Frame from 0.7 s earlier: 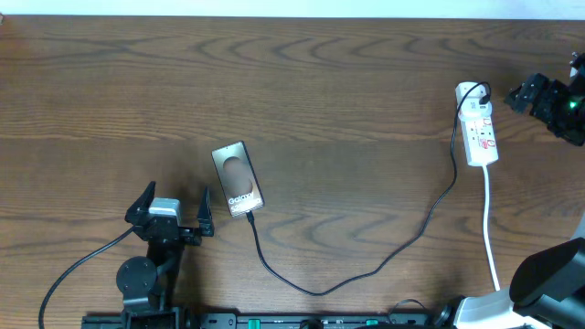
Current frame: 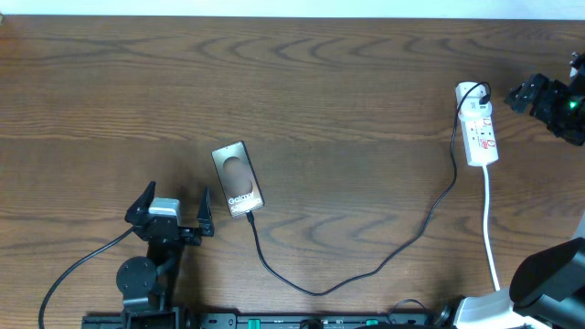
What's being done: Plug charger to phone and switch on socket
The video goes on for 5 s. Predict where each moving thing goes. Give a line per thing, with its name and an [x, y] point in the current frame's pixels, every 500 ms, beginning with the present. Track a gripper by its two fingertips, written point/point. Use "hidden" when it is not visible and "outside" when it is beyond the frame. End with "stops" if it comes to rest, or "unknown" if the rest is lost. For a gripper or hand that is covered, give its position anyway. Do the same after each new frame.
robot's right gripper: [510, 96]/[550, 120] [508, 89]/[548, 110] [475, 101]/[522, 109] [447, 135]/[499, 133] [421, 172]/[473, 165] [425, 181]/[478, 177] [427, 183]/[480, 182] [436, 183]/[487, 188] stops

